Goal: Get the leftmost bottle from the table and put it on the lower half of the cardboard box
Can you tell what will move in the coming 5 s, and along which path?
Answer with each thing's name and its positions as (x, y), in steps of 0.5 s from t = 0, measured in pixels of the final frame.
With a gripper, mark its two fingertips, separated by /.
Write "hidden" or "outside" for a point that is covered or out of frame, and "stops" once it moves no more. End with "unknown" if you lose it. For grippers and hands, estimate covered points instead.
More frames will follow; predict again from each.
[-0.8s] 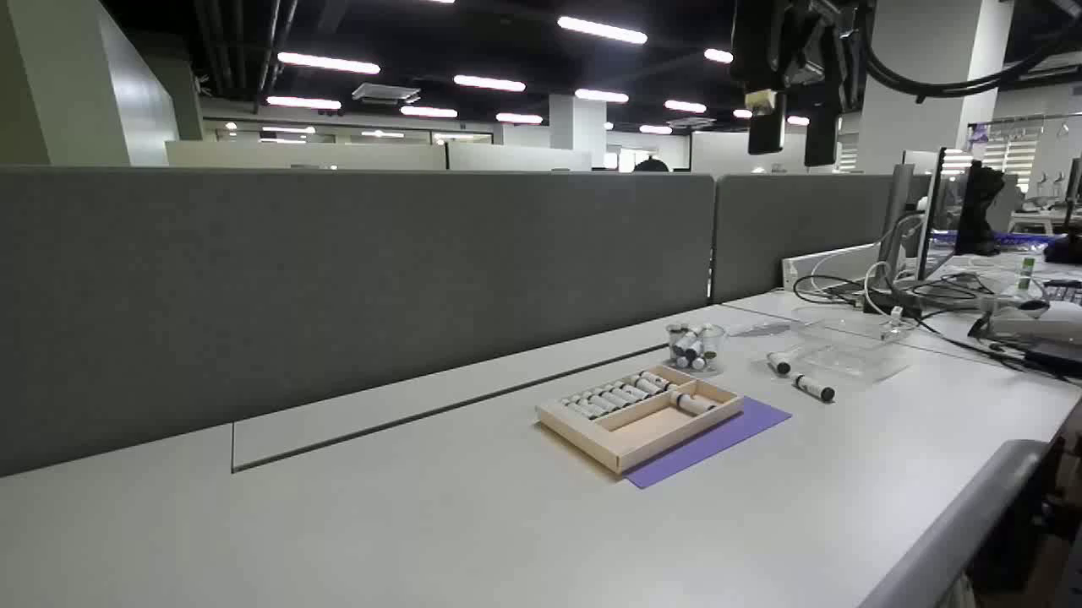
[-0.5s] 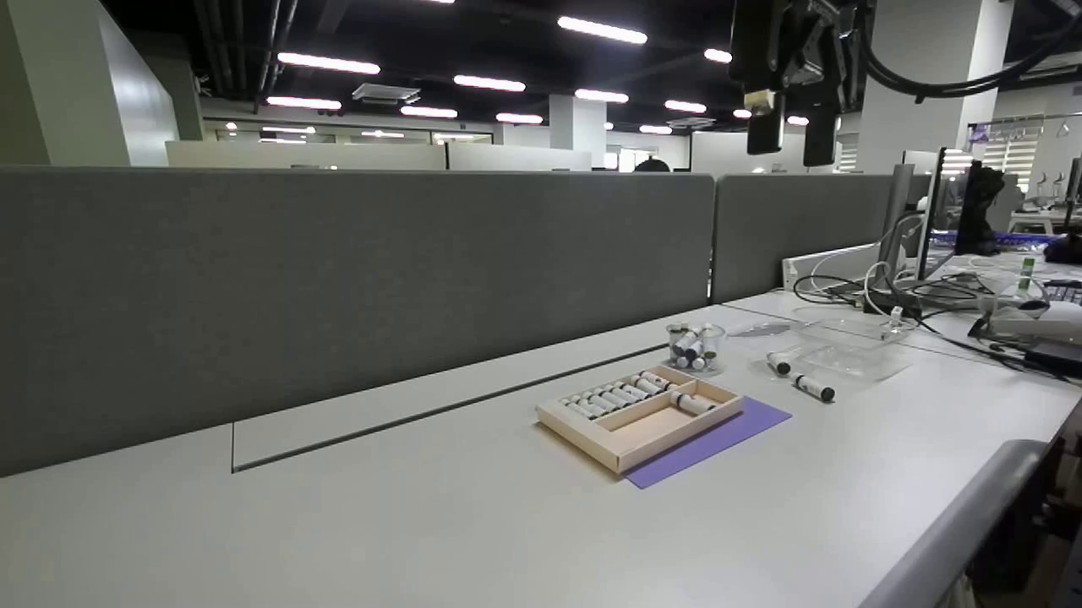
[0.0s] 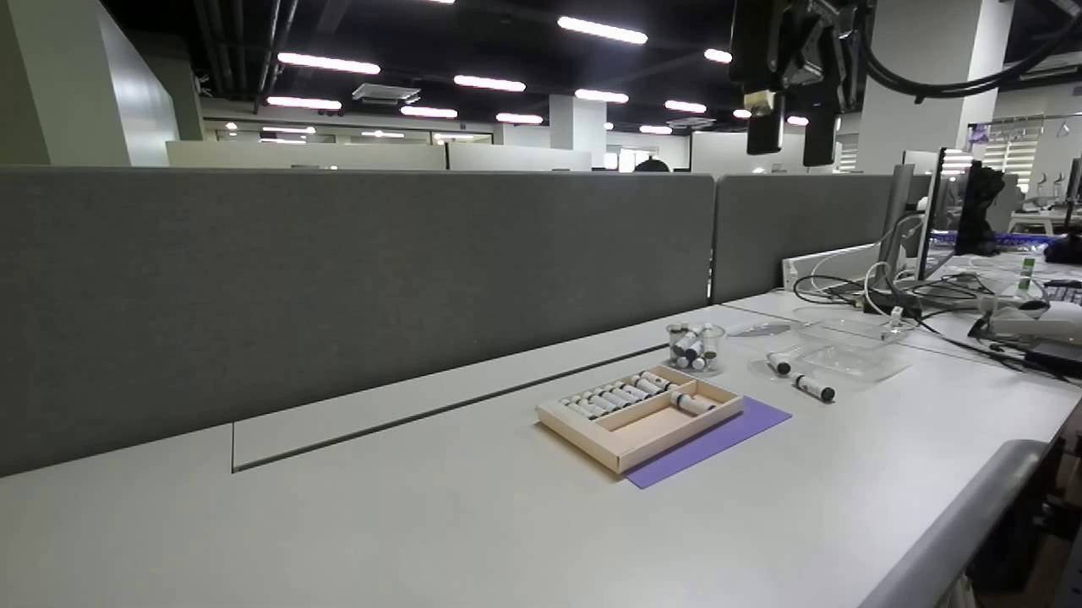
white bottle with black cap: (813, 388) (813, 388) (813, 388) (813, 388) (813, 388) (813, 388) (813, 388) (813, 388) (813, 387) (782, 367) (728, 359)
gripper: (813, 162)/(765, 151) (806, 181)/(762, 181) (817, 213)/(774, 217) (812, 214)/(770, 217) (795, 254)/(751, 255) (809, 323)/(768, 331) (823, 357)/(782, 367) (839, 378)/(798, 388) (832, 390)/(812, 395) (805, 377)/(796, 379) (735, 356)/(727, 358)

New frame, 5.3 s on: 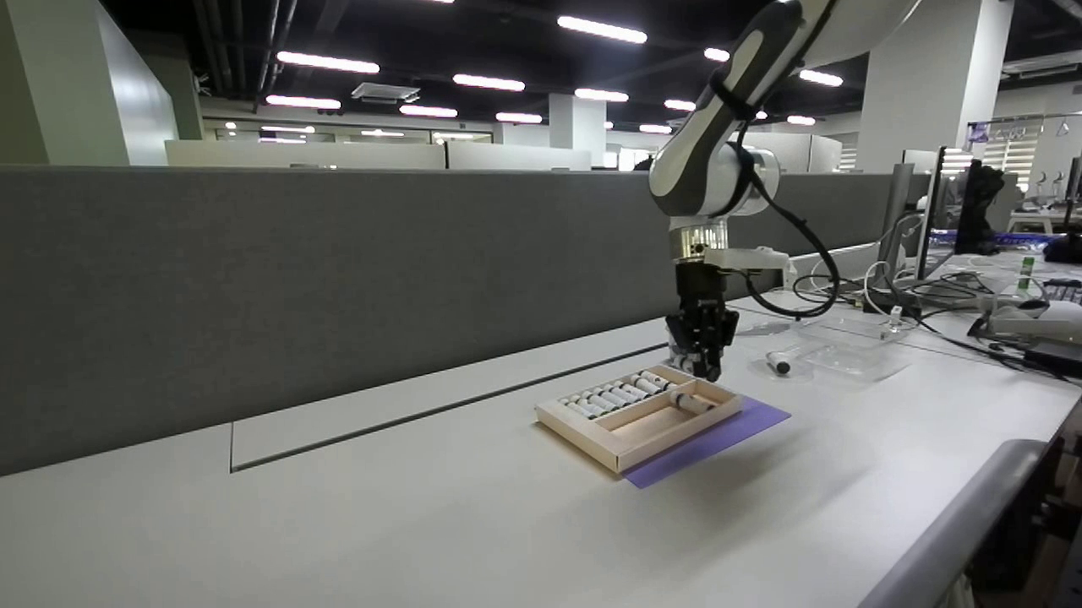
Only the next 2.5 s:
white bottle with black cap: (698, 367) (695, 382) (692, 397) (688, 399) (684, 402) (678, 414)
gripper: (712, 374)/(704, 376) (702, 399)/(694, 401) (706, 404)/(697, 406) (701, 408)/(692, 409) (697, 407)/(688, 408) (705, 397)/(674, 401)

